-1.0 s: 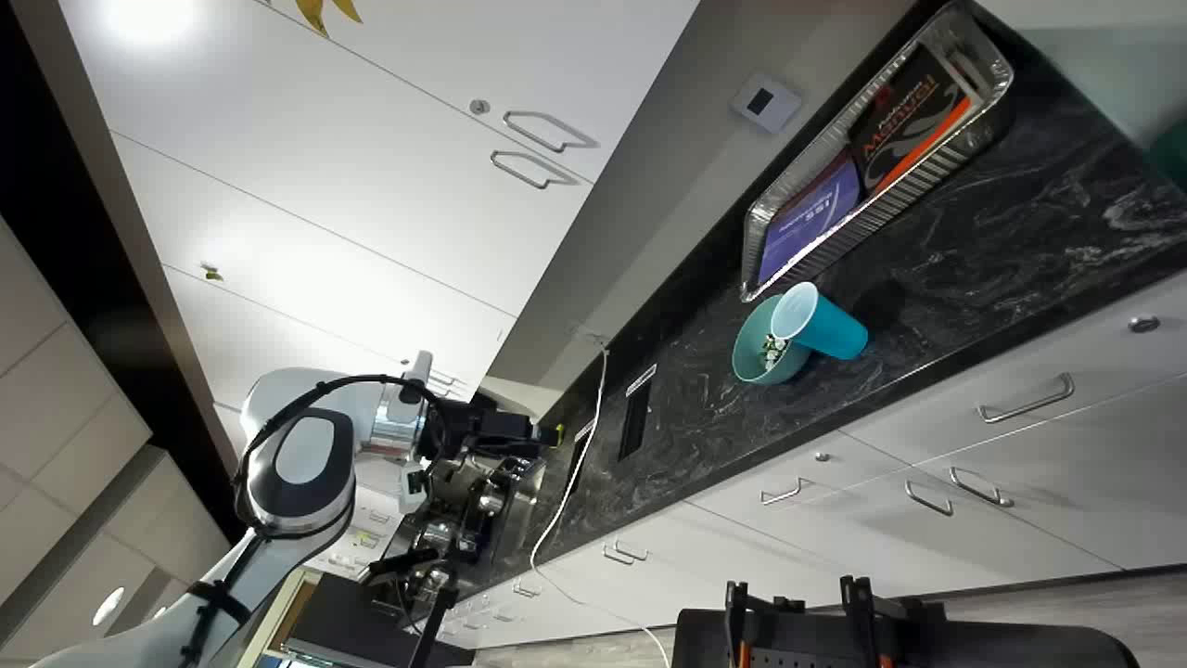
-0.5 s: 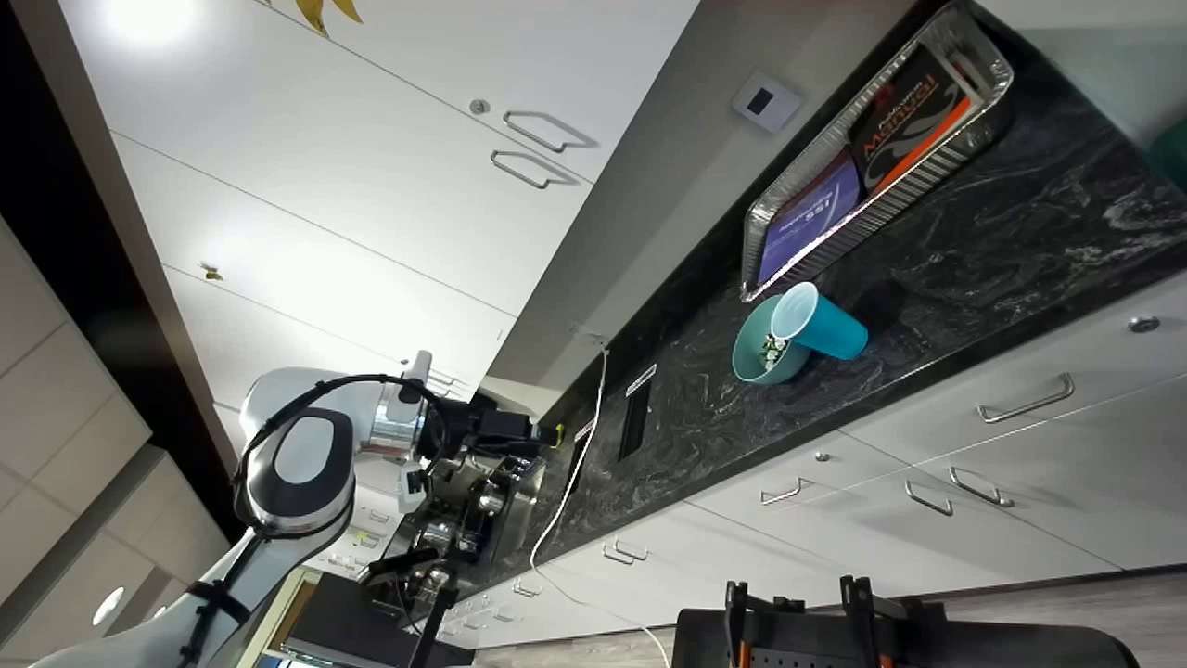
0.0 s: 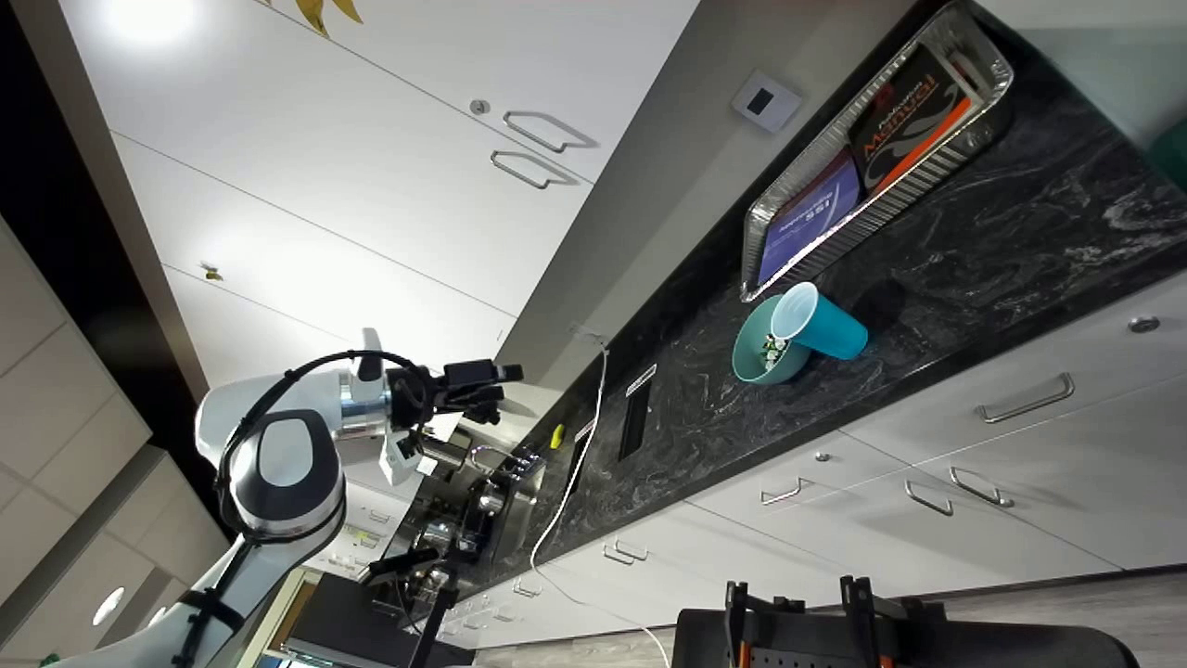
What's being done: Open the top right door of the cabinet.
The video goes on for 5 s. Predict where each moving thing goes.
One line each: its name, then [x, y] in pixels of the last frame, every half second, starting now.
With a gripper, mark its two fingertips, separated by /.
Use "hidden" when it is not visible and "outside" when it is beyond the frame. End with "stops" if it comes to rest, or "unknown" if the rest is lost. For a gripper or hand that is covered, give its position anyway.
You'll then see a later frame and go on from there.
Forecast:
gripper: [520, 371]/[503, 391] [487, 321]/[473, 346] [476, 295]/[465, 323] [478, 229]/[468, 264] [483, 179]/[474, 216] [493, 148]/[482, 186] [496, 148]/[485, 186] [497, 129]/[487, 169] [509, 124]/[497, 162] [514, 114]/[501, 153] [519, 113]/[506, 147]

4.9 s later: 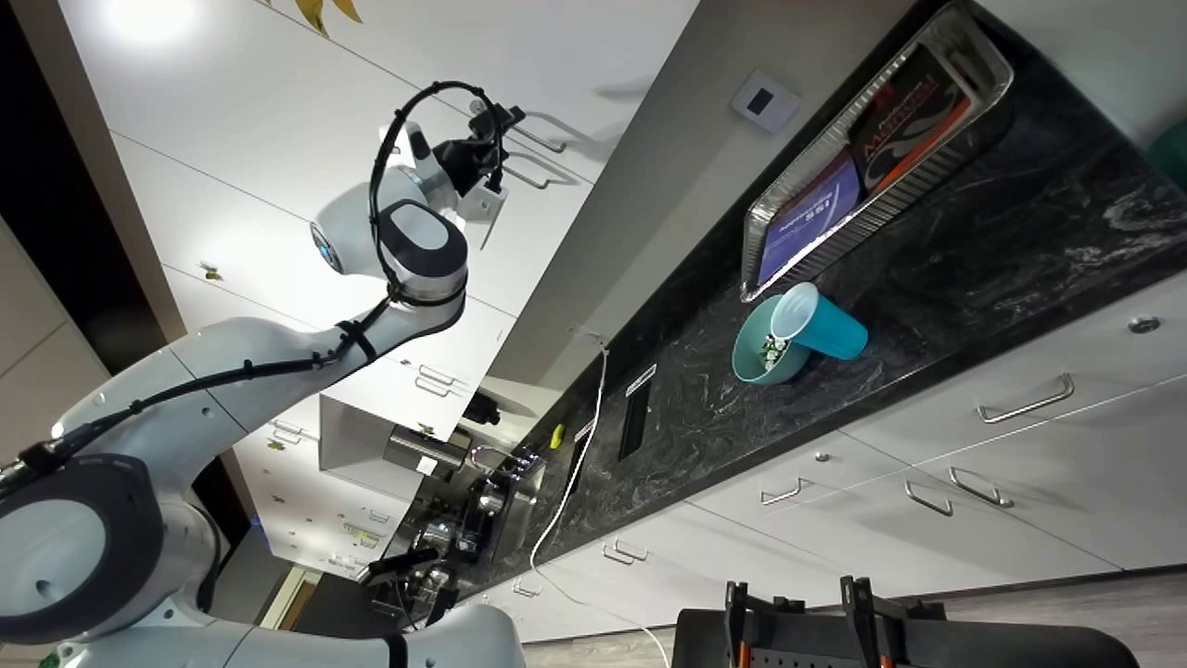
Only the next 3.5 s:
white cabinet door: [501, 56] [501, 56] [501, 56] [496, 59] [491, 62] [477, 69] [464, 76] [458, 80]
gripper: [517, 112]/[503, 151] [519, 119]/[513, 136] [516, 126]/[515, 130] [513, 130]/[512, 134] [508, 138]/[507, 141] [500, 149]/[498, 153] [486, 159]/[484, 162] [472, 140]/[462, 158]

